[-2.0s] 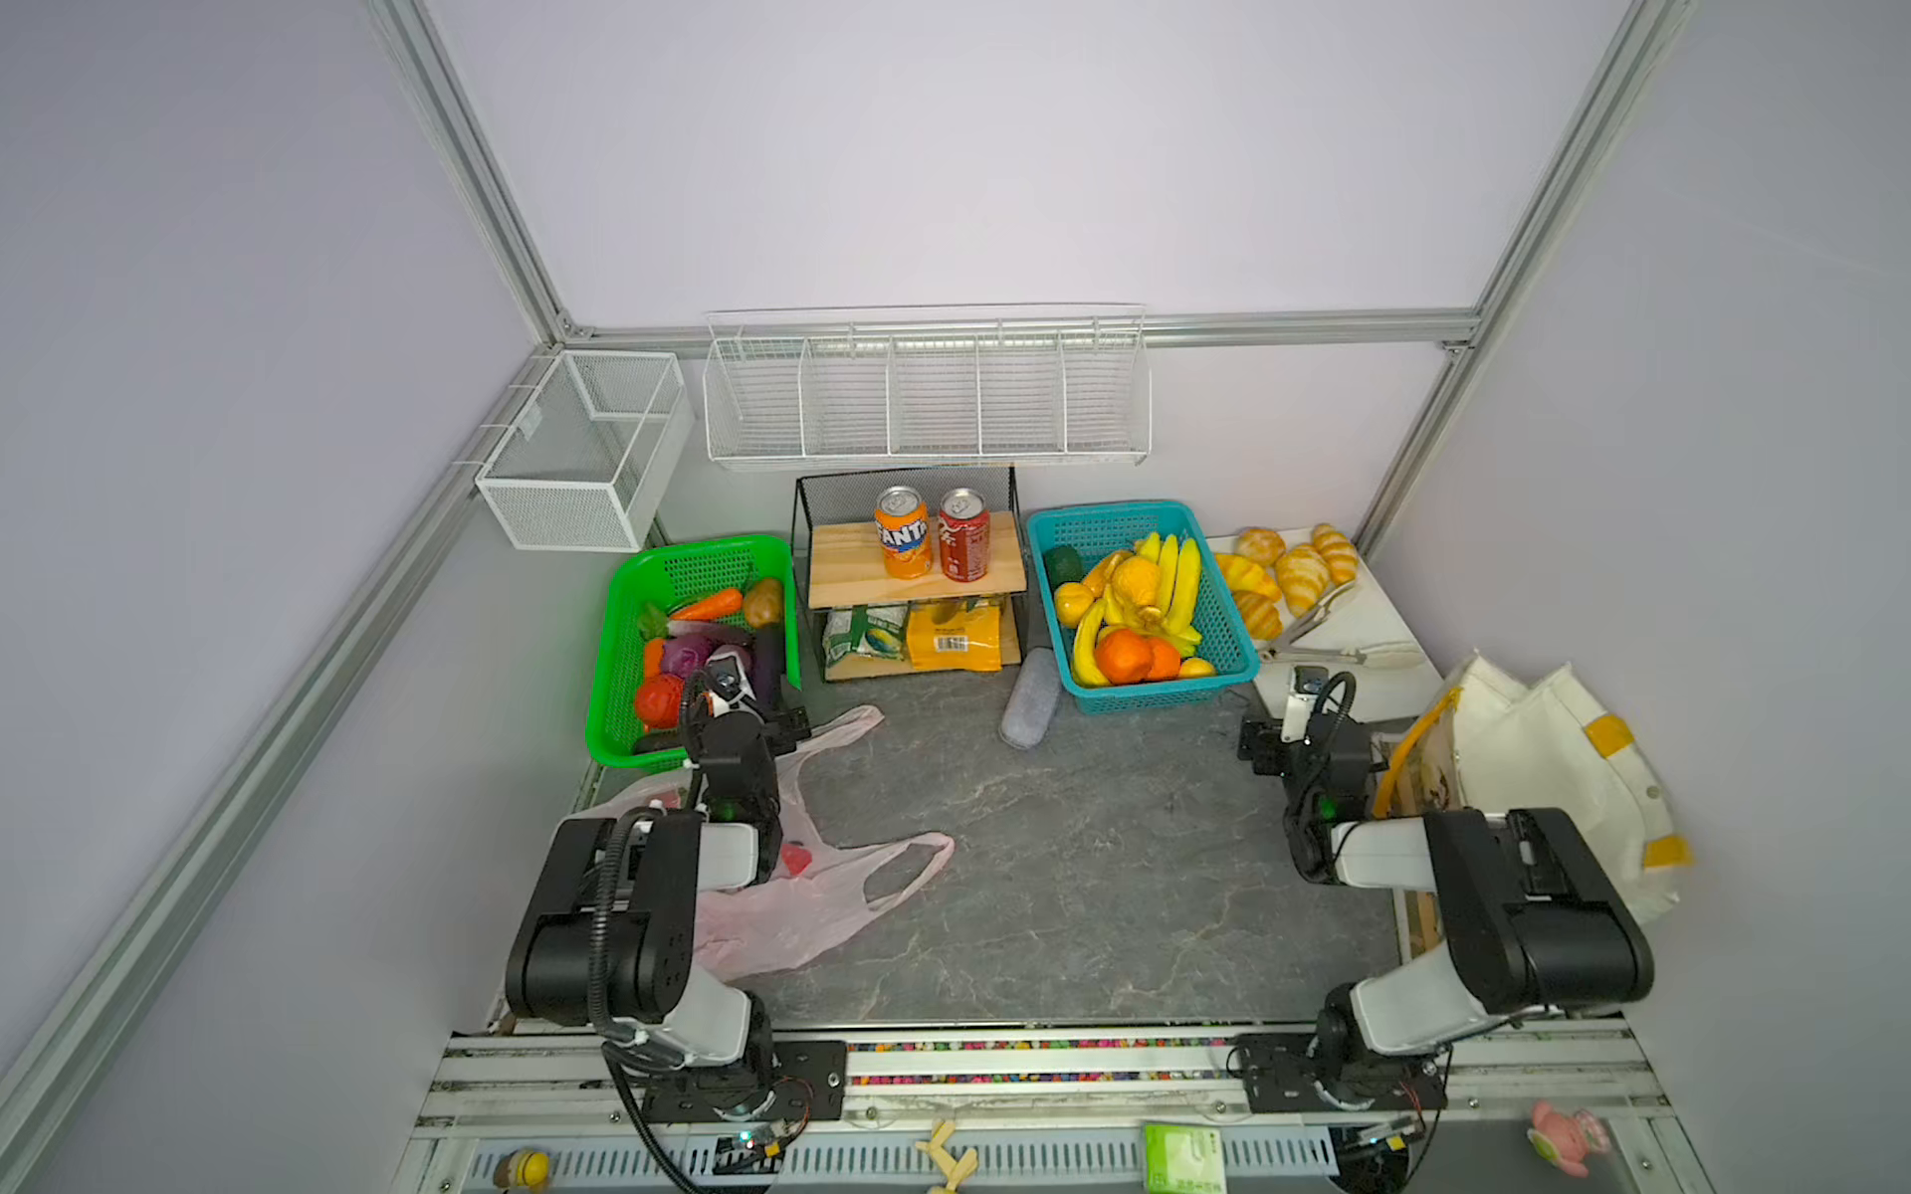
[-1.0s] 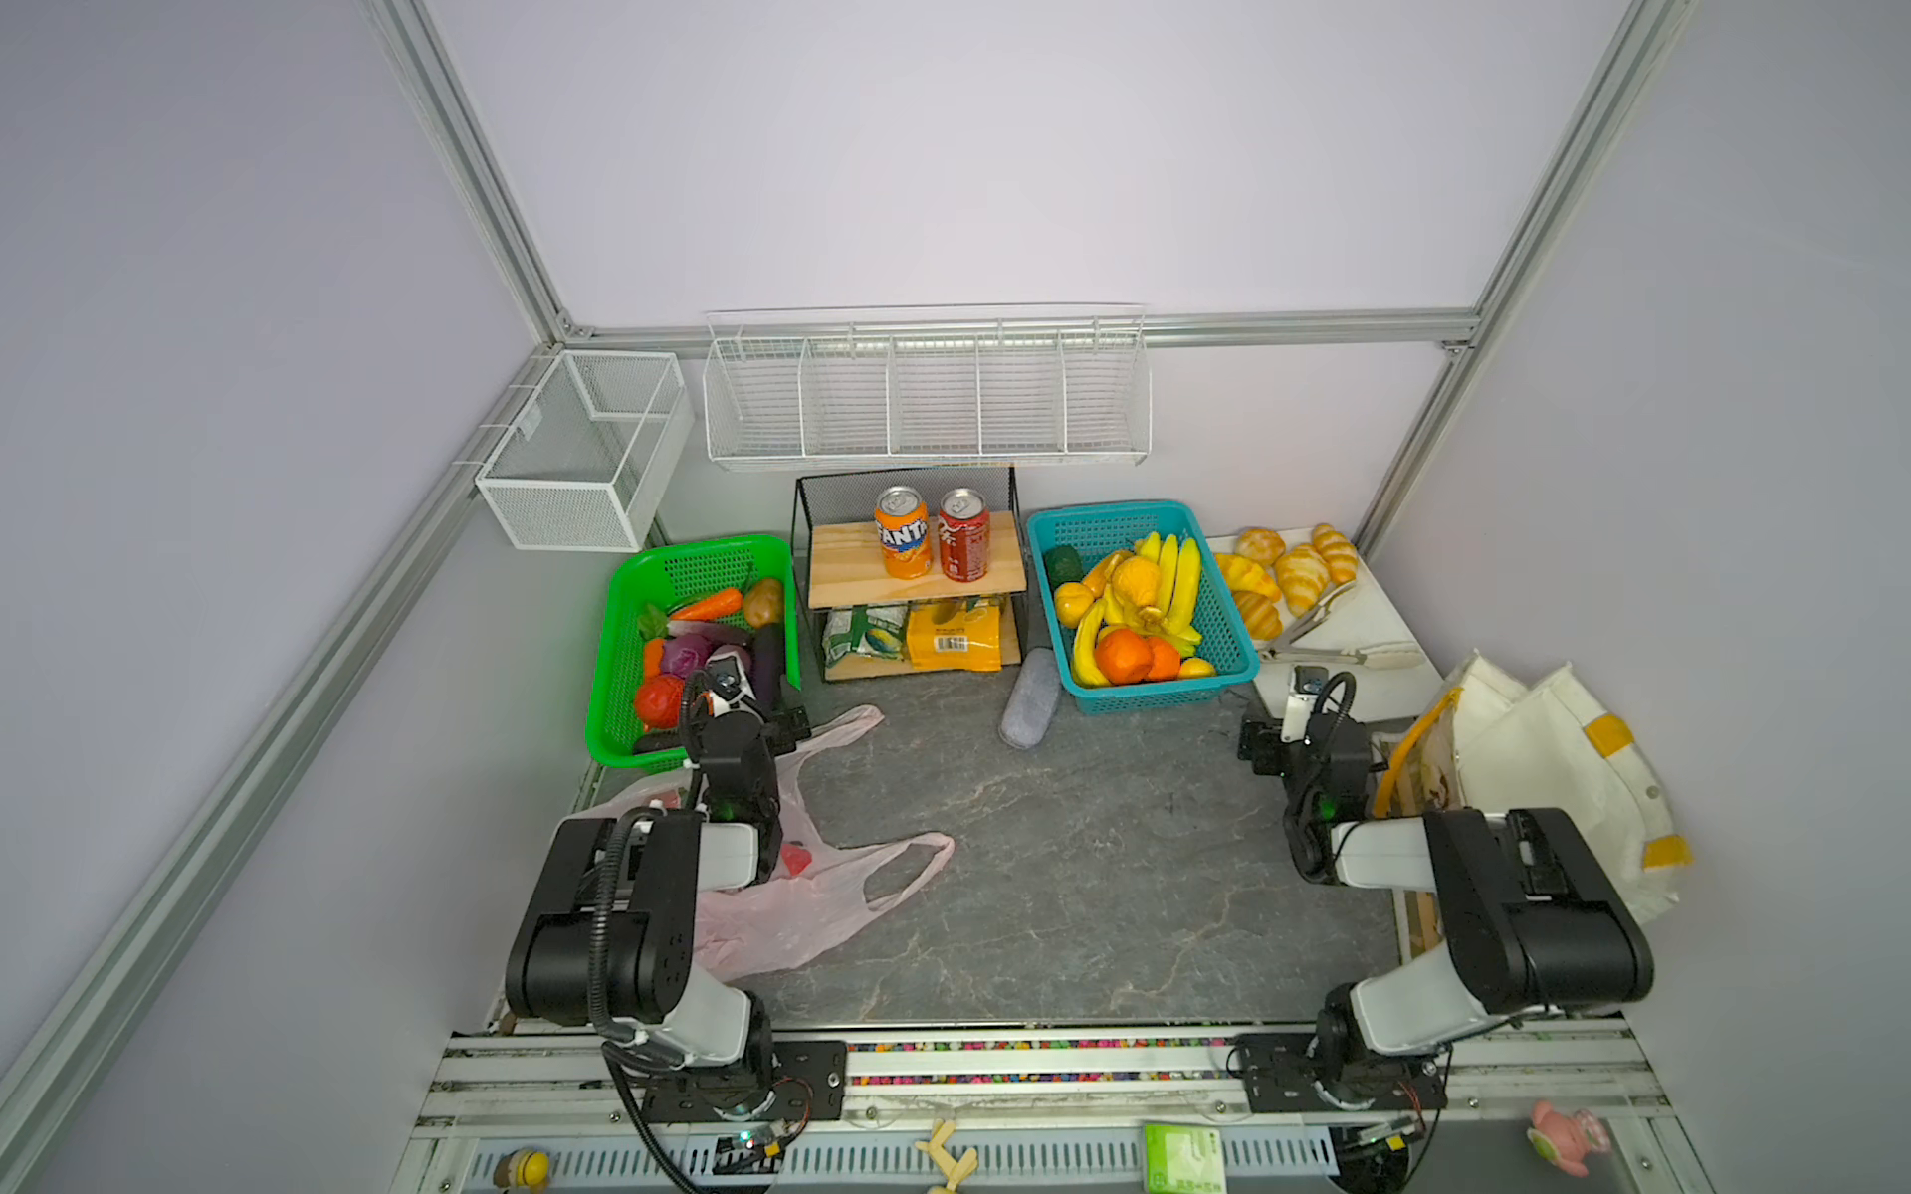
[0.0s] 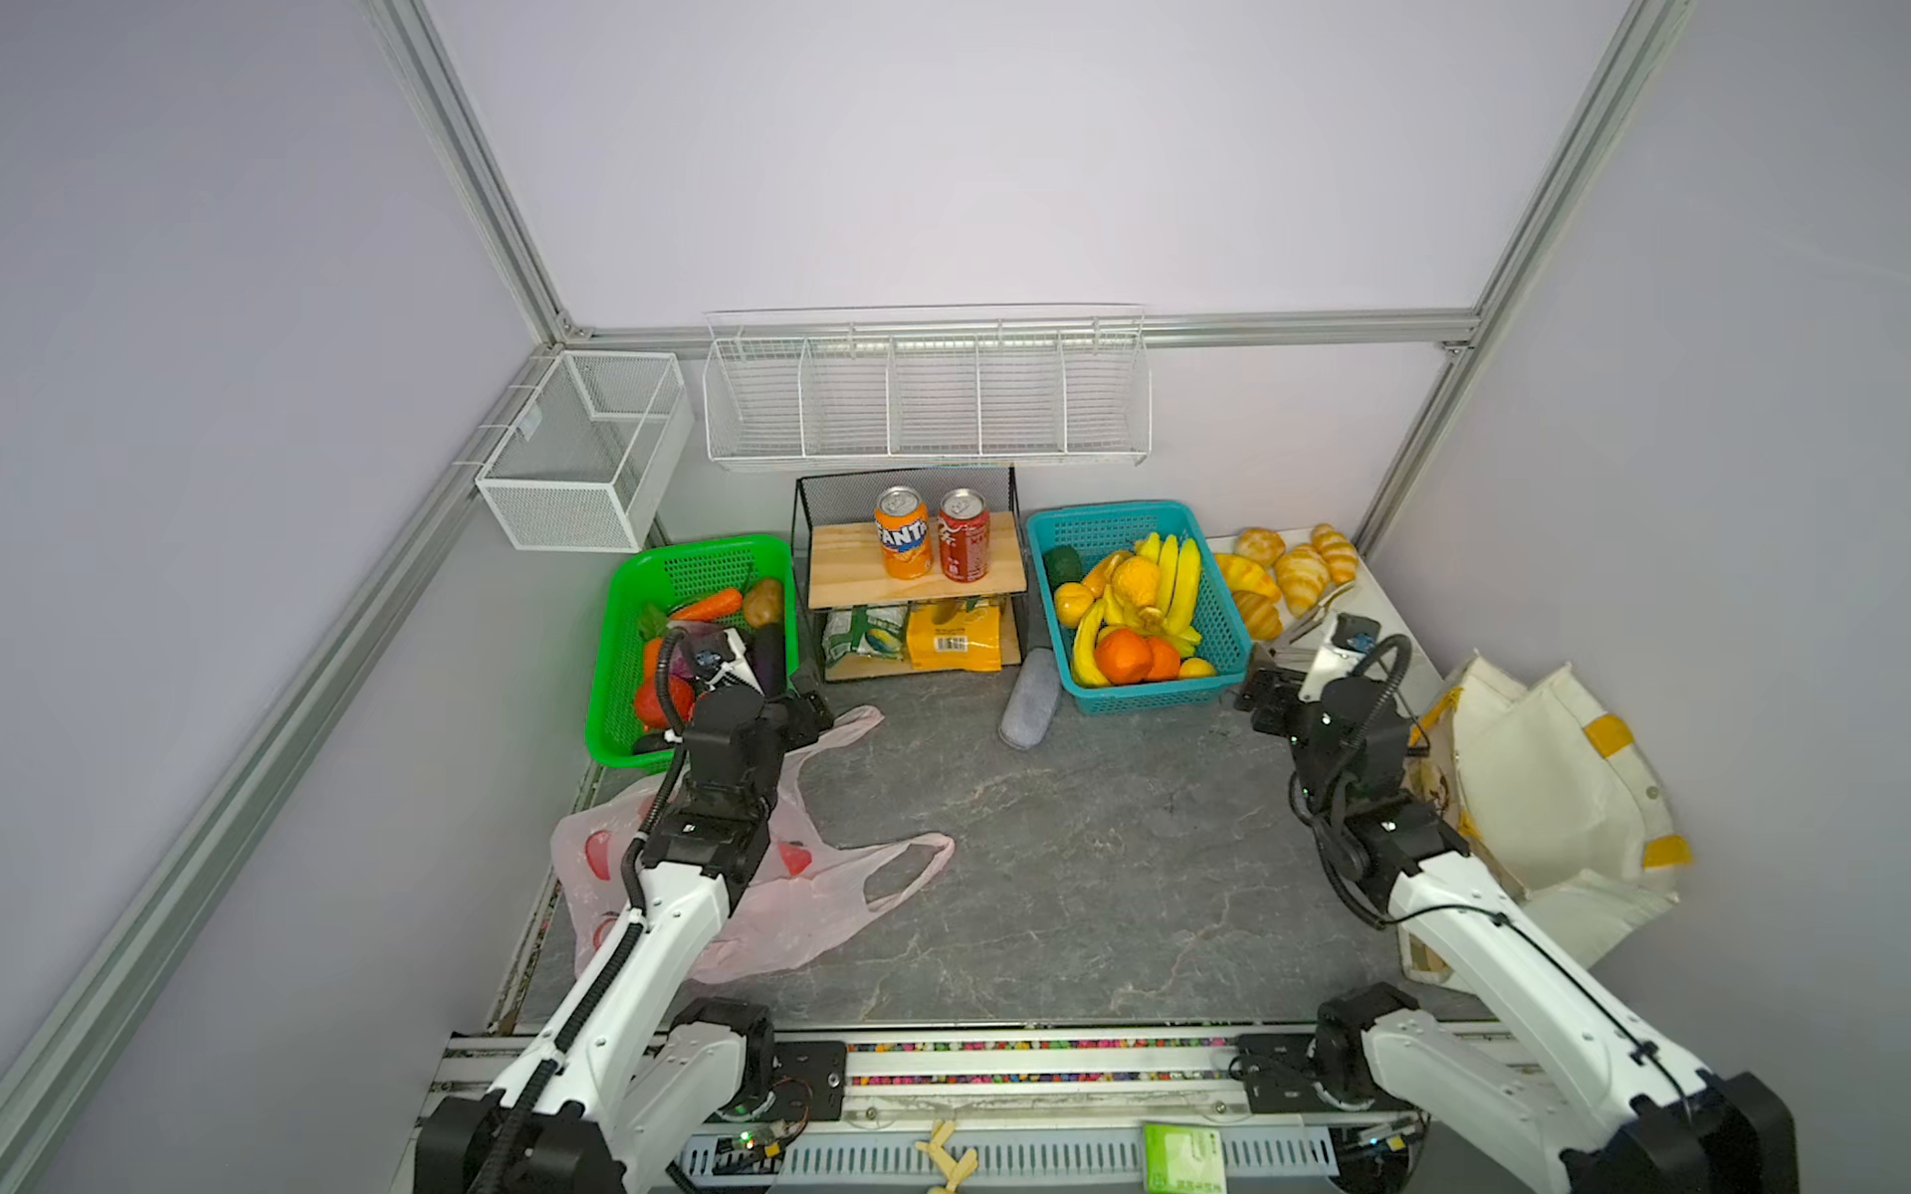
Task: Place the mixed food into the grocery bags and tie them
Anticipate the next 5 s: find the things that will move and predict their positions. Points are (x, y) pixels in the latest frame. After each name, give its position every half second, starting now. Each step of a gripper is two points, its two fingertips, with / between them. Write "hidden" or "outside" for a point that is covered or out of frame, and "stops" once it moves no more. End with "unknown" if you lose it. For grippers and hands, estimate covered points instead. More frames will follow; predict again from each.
cream tote bag with yellow handles: (1532, 815) (1529, 818) (1526, 821) (1513, 823) (1407, 826) (1306, 821) (1194, 830) (1191, 827) (1185, 824) (1163, 822) (1158, 821)
robot's left gripper: (743, 692)/(809, 668) (847, 741)/(908, 727) (919, 702)/(977, 699) (903, 693)/(965, 693) (891, 699)/(955, 698) (891, 696)/(956, 693) (883, 694)/(951, 689) (873, 691)/(943, 684) (870, 689)/(936, 679) (870, 678)/(930, 662) (852, 574)/(916, 561)
robot's right gripper: (1258, 644)/(1331, 660) (1202, 665)/(1279, 657) (1442, 698)/(1539, 728) (1423, 719)/(1430, 721) (1316, 756)/(1320, 756) (1196, 744)/(1203, 744) (1084, 707)/(1110, 707) (1205, 688)/(1277, 684) (1238, 722)/(1252, 723) (1184, 714)/(1208, 714) (1187, 701)/(1234, 698)

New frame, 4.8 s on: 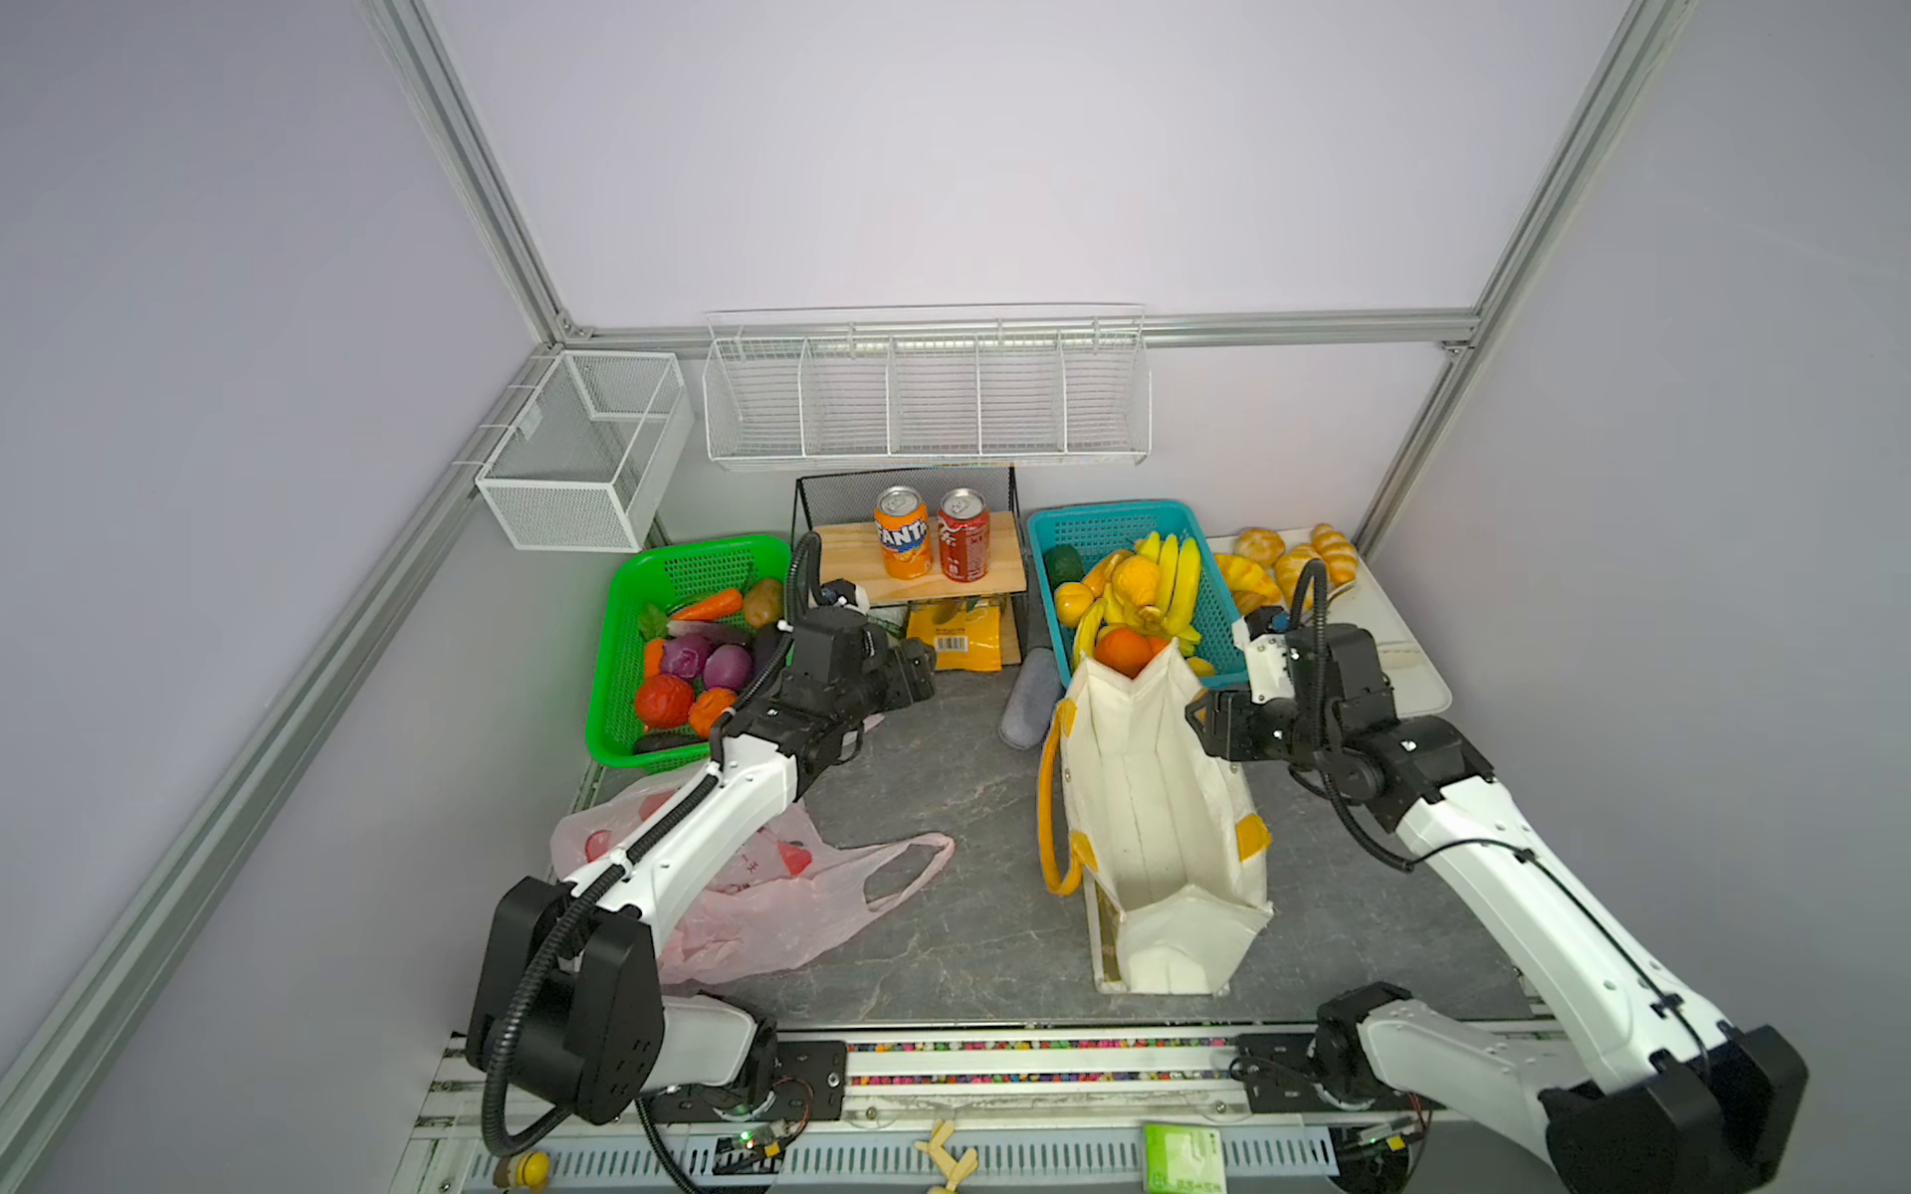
orange Fanta can: (902, 531) (902, 531) (902, 531) (902, 533) (969, 590) (1082, 684) (1144, 755) stops
robot's left gripper: (870, 667)/(930, 652) (853, 522)/(919, 512) (872, 513)/(930, 509) (883, 514)/(929, 511) (857, 560)/(907, 558) (1112, 641)/(1162, 665) (1137, 714)/(1182, 741) (1143, 701)/(1191, 718) (1141, 712)/(1189, 728) stops

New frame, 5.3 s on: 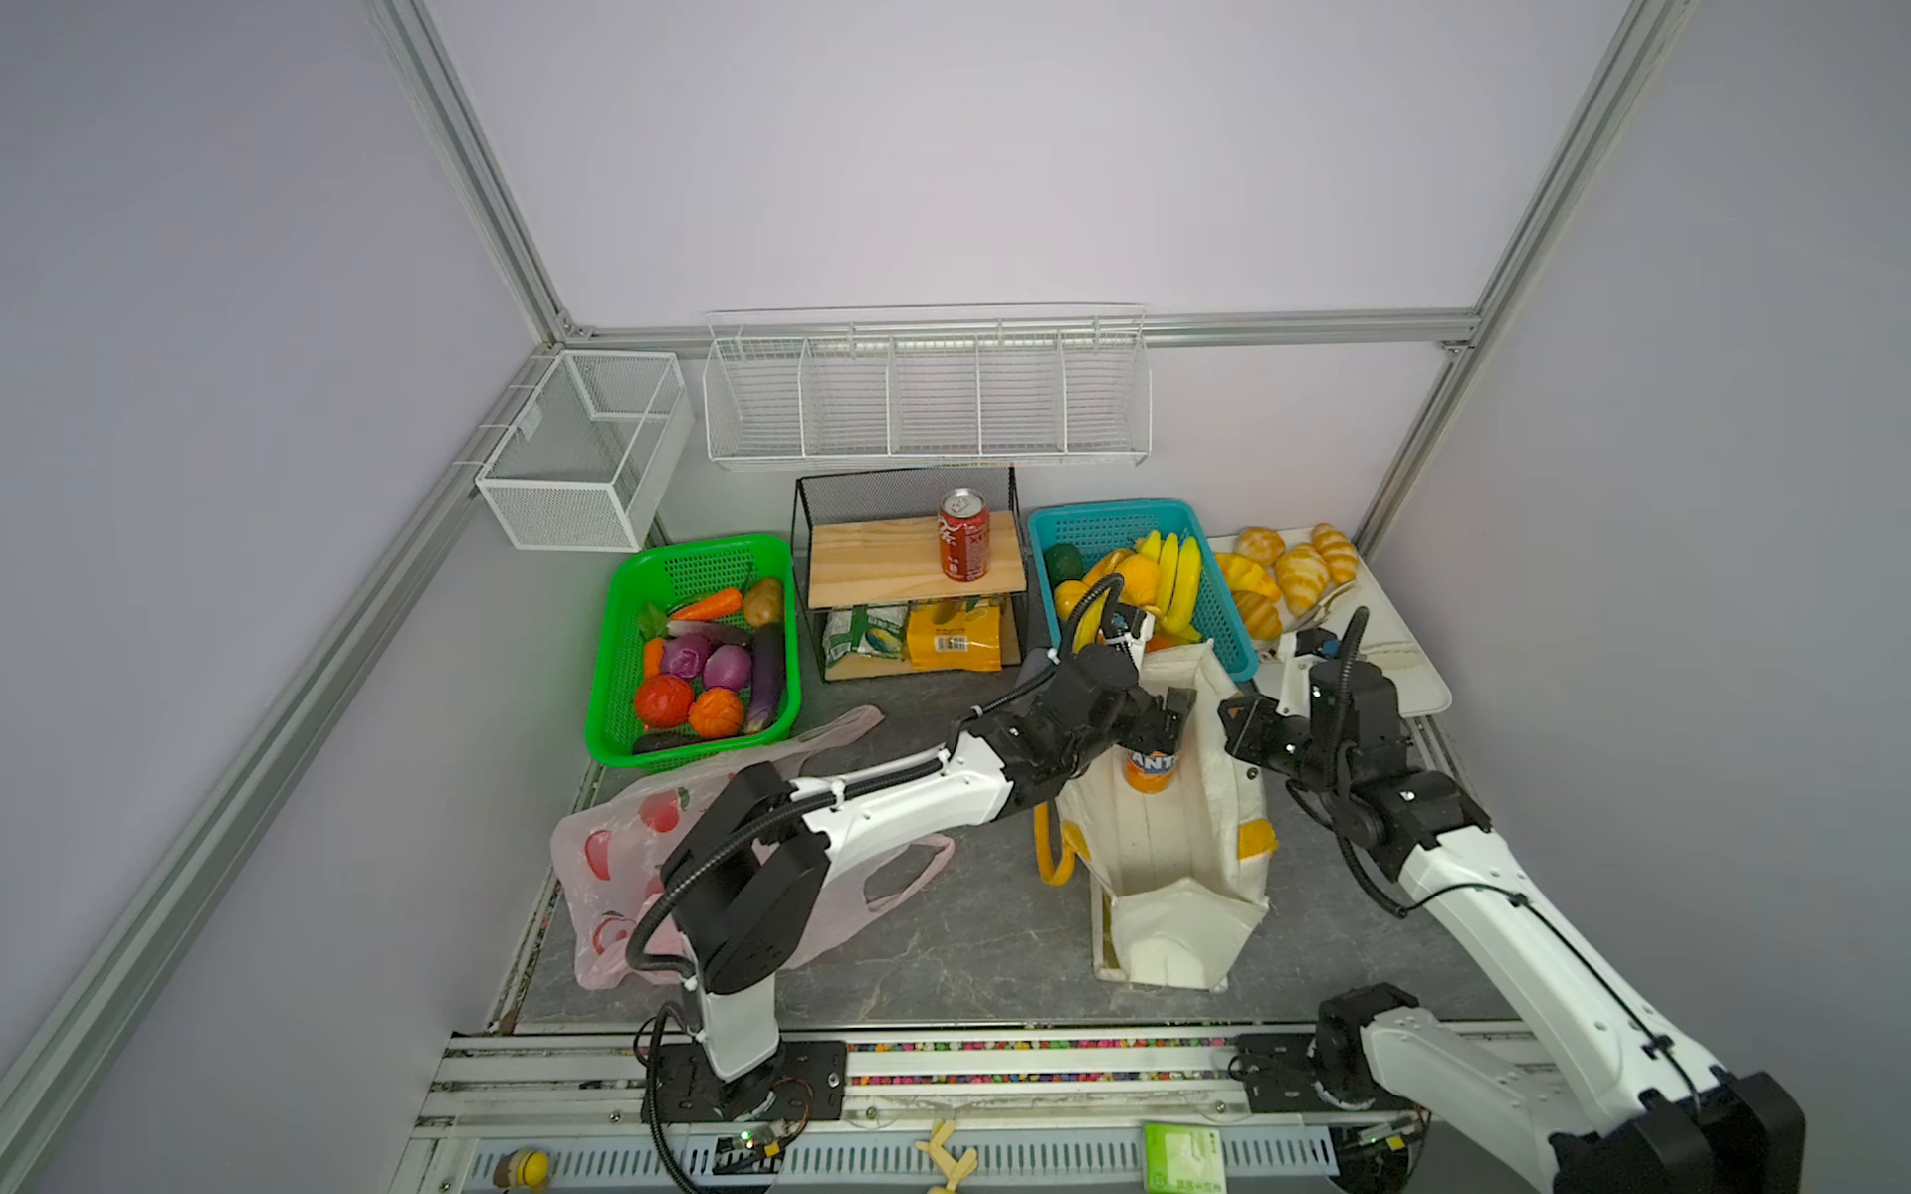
red cola can: (964, 534) hidden (964, 534) (964, 534) (964, 534) hidden (1147, 753) (1161, 788) (1174, 793) stops
robot's left gripper: (1123, 673)/(1192, 695) (982, 568)/(1052, 576) (932, 530)/(999, 531) (944, 512)/(998, 516) (948, 511)/(993, 516) (973, 583)/(1023, 595) (1133, 710)/(1176, 742) (1178, 766)/(1202, 811) stops

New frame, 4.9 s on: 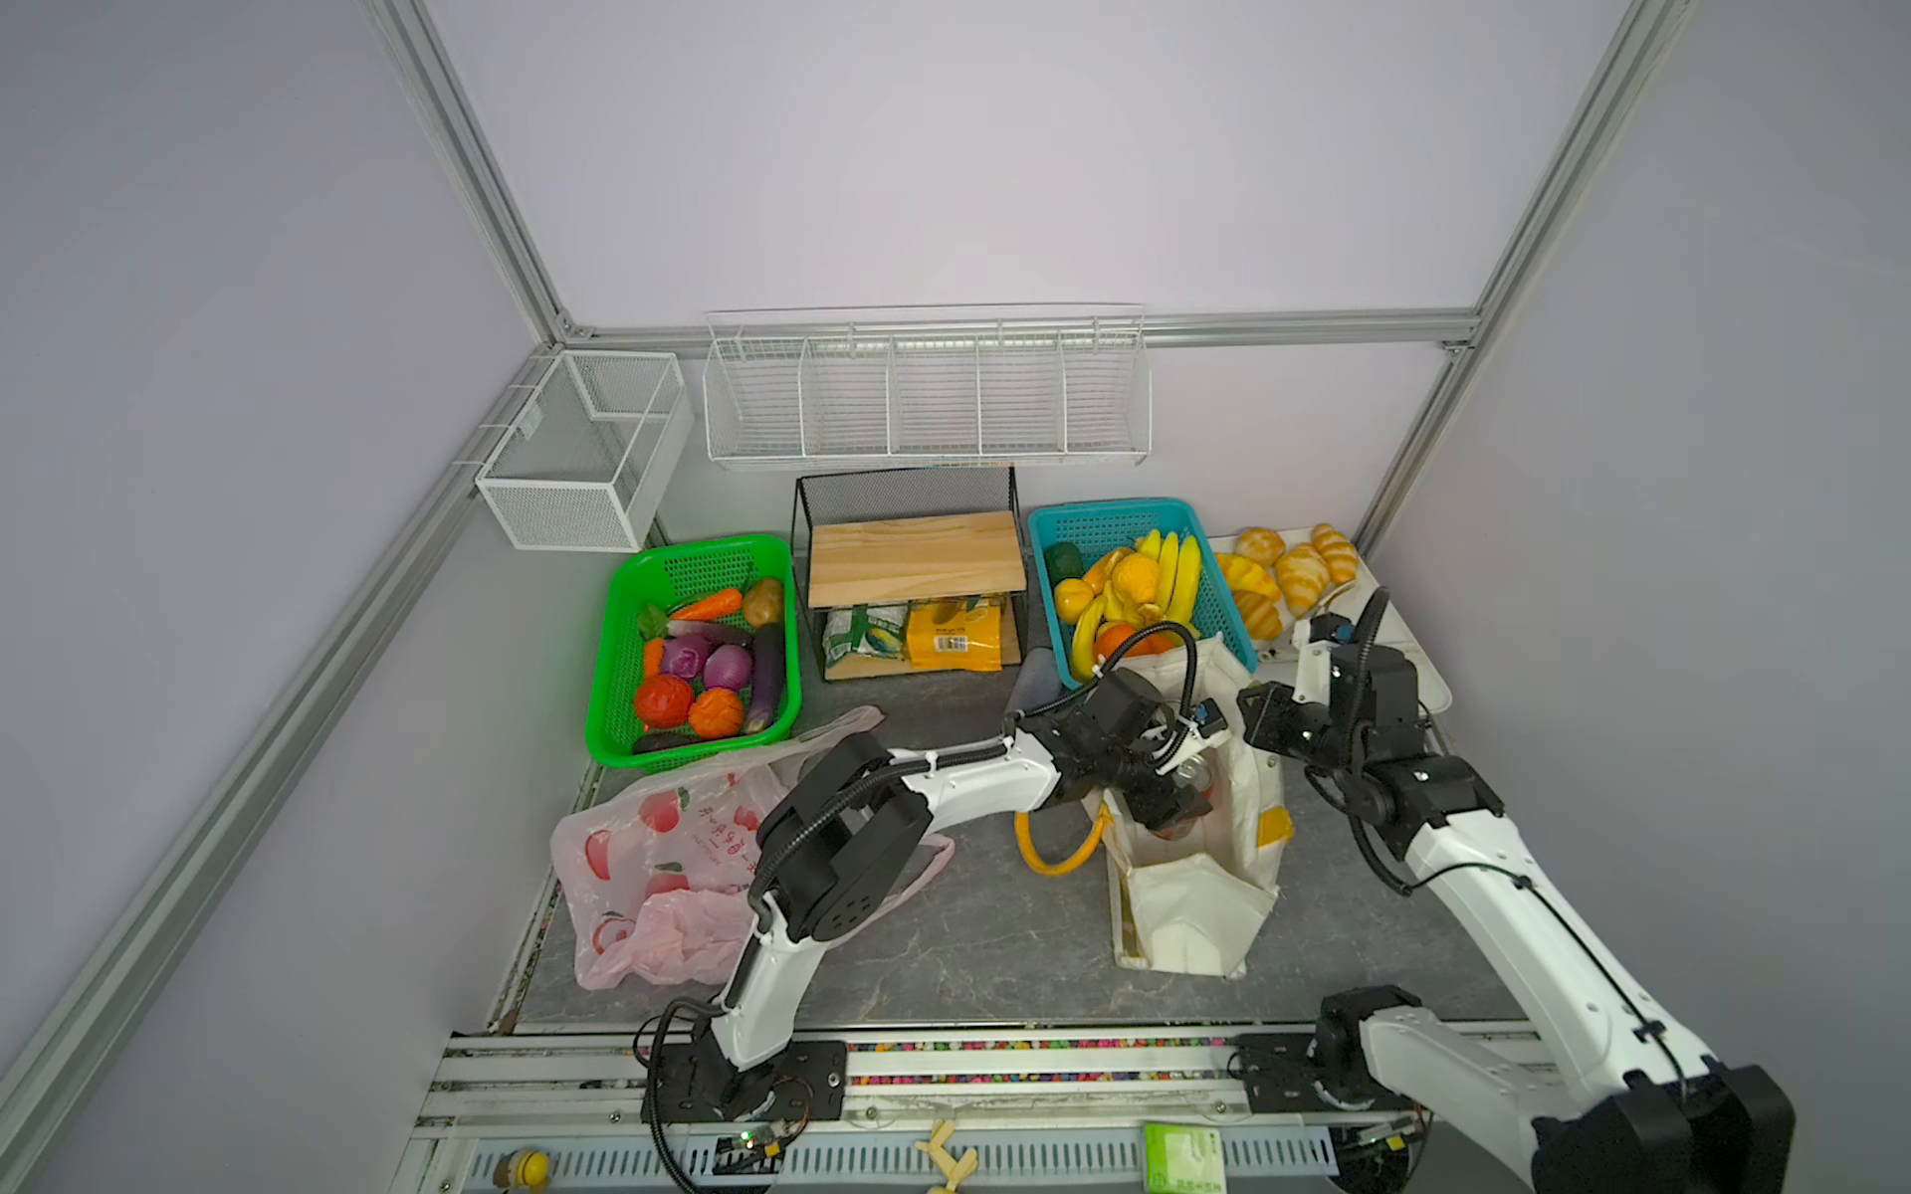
pink plastic bag: (737, 860) (737, 860) (737, 860) (737, 860) (737, 860) (741, 858) (754, 854) (775, 846) (796, 838) stops
robot's left gripper: (1185, 763)/(1208, 809) (1187, 734)/(1218, 794) (1143, 674)/(1188, 734) (874, 619)/(946, 624) (789, 758)/(858, 739) (783, 825)/(823, 808) (805, 815)/(807, 814) (825, 794)/(826, 793) (837, 780)/(839, 779) stops
robot's right gripper: (1245, 688)/(1254, 690) (1246, 687)/(1256, 690) (1250, 684)/(1268, 688) (1222, 644)/(1289, 646) (1148, 669)/(1214, 640) (1157, 674)/(1225, 648) (1177, 670)/(1251, 651) (1231, 721)/(1275, 715) (1281, 721)/(1294, 720) (1334, 713)/(1346, 713) (1303, 704)/(1342, 708)

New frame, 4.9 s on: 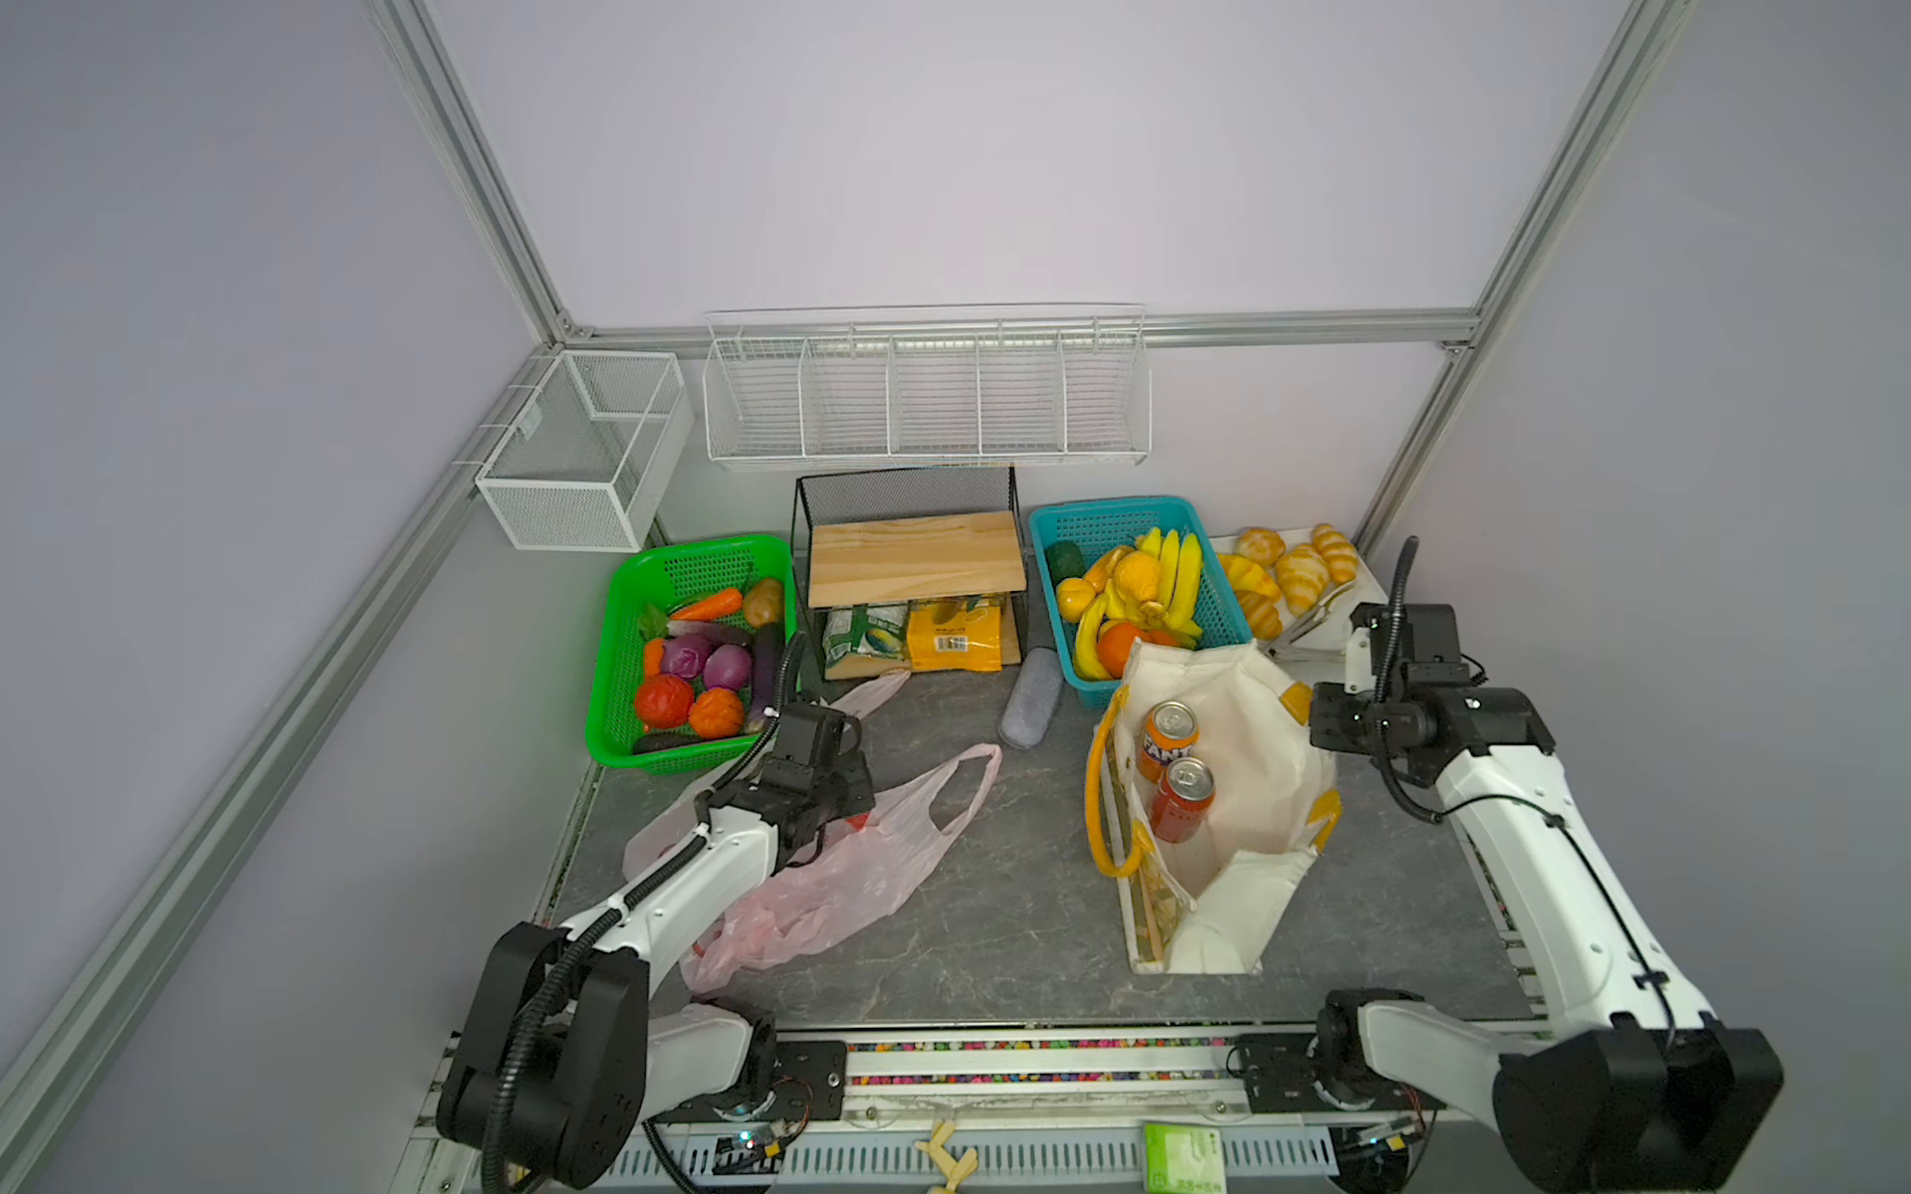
cream tote bag with yellow handles: (1215, 806) (1208, 806) (1221, 806) (1271, 793) (1289, 790) stops
pink plastic bag: (806, 836) (811, 833) (812, 833) (814, 831) (833, 825) (858, 818) (928, 694) (957, 673) (962, 699) (975, 708) (1011, 734)
orange Fanta can: (1165, 740) (1165, 740) (1176, 743) (1229, 734) (1245, 731) (1245, 731) (1245, 731) hidden hidden hidden hidden
red cola can: (1179, 797) (1179, 797) (1187, 797) (1244, 790) (1263, 788) (1263, 788) (1263, 788) (1263, 788) hidden hidden hidden
robot's left gripper: (848, 782)/(850, 781) (853, 780)/(855, 779) (855, 779)/(857, 779) (858, 778)/(859, 777) (859, 778)/(860, 777) (868, 762)/(870, 761) (936, 676)/(937, 676) (966, 675)/(967, 675) (973, 680)/(974, 680) (972, 683)/(973, 683) (924, 694)/(925, 694)
robot's right gripper: (1325, 708)/(1345, 710) (1283, 698)/(1304, 700) (1318, 701)/(1321, 701) (1374, 683)/(1376, 684) (1394, 687)/(1400, 689) (1324, 627)/(1394, 635) (1171, 609)/(1234, 587) (1068, 669)/(1112, 638) (986, 711)/(1028, 680) (1000, 695)/(1018, 683) (1057, 679)/(1059, 677)

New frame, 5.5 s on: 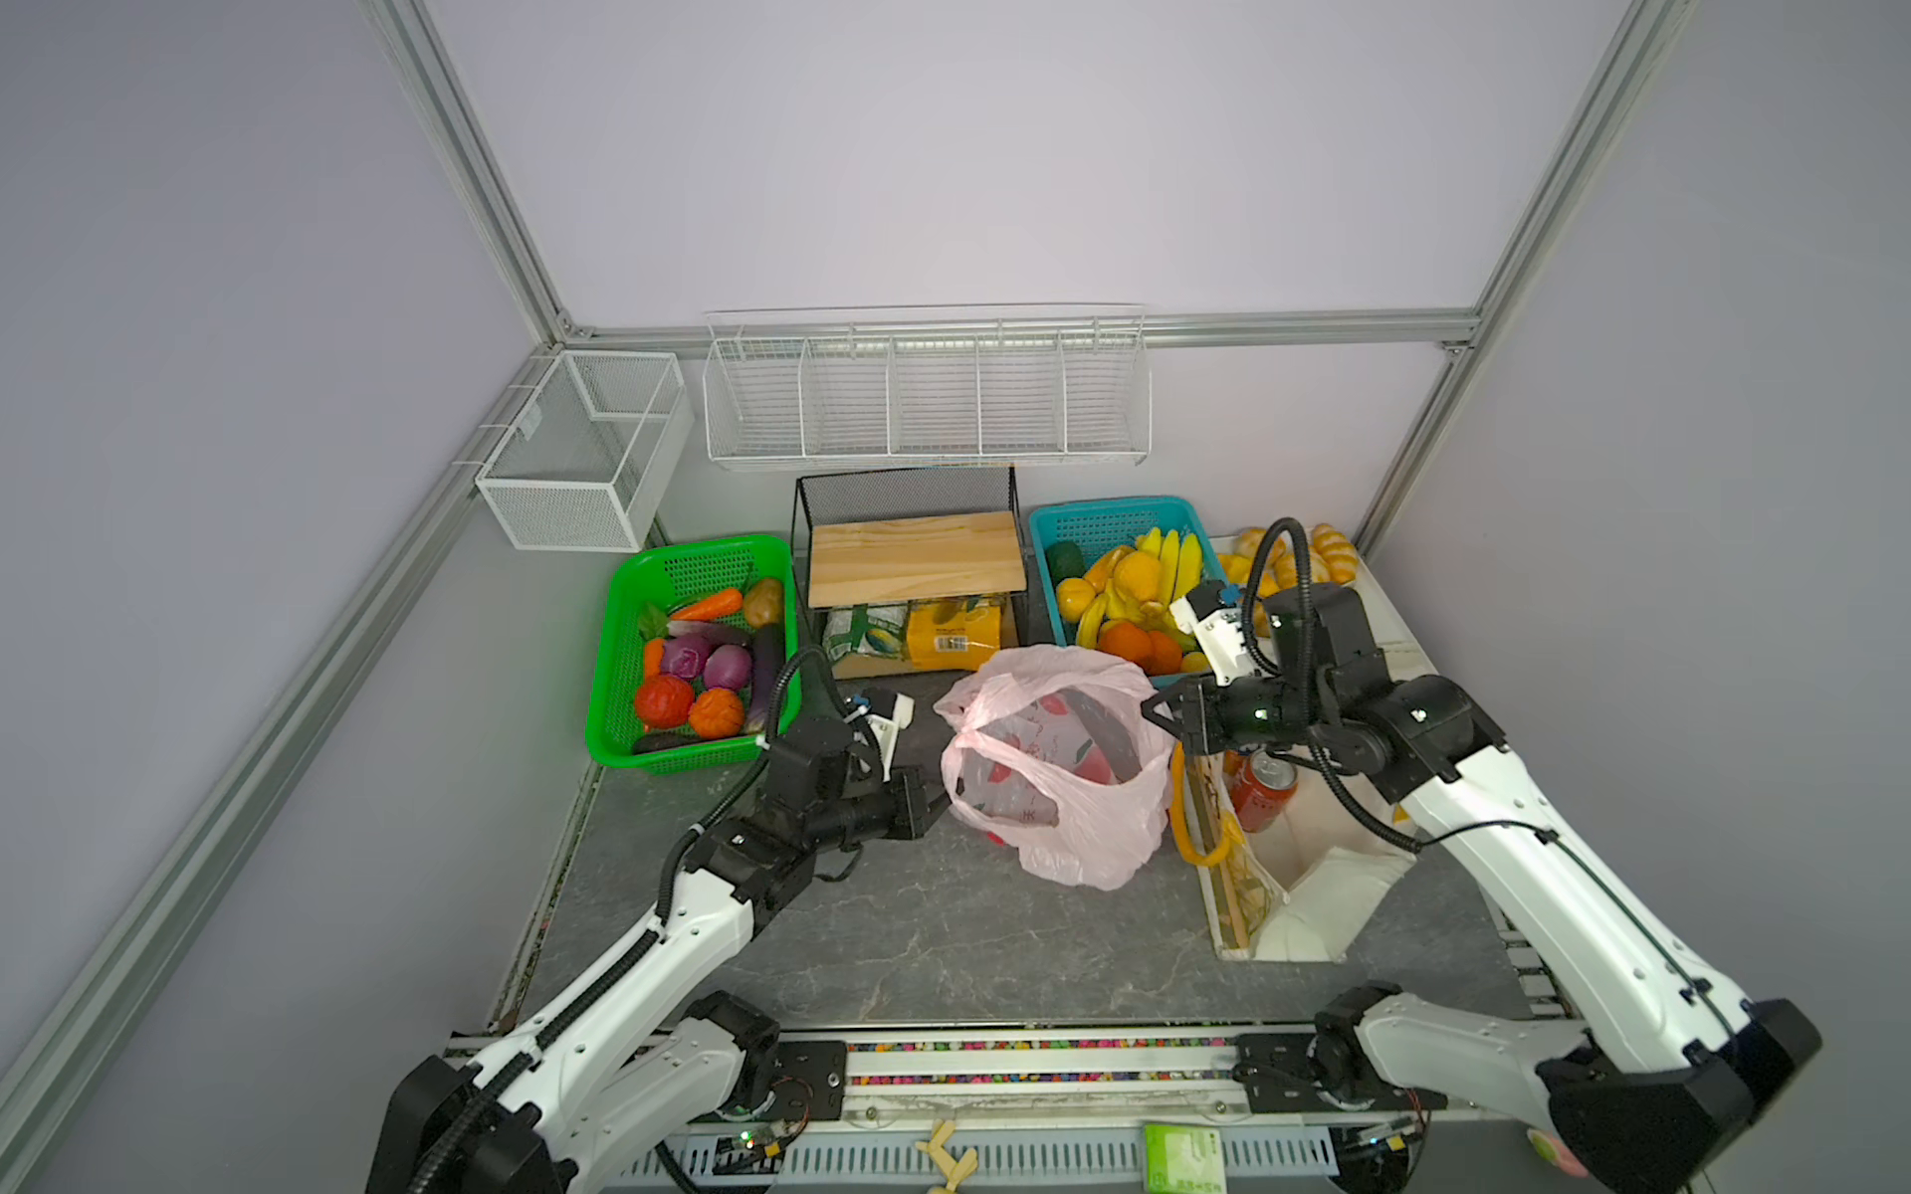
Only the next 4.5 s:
robot's left gripper: (957, 787)/(958, 787) (919, 781)/(950, 782) (933, 707)/(991, 739) (1002, 670)/(1011, 675) (1023, 678)/(1025, 679) (973, 673)/(1006, 674) (940, 708)/(993, 734) (946, 748)/(1006, 788) (934, 732)/(997, 782) (920, 738)/(979, 797)
robot's right gripper: (1144, 704)/(1146, 704) (1140, 708)/(1141, 708) (1123, 706)/(1124, 706) (1108, 719)/(1121, 711) (1117, 720)/(1127, 714) (1134, 716)/(1137, 715) (1111, 684)/(1113, 684) (1090, 667)/(1091, 667) (1086, 663)/(1087, 664) (1104, 665)/(1105, 665)

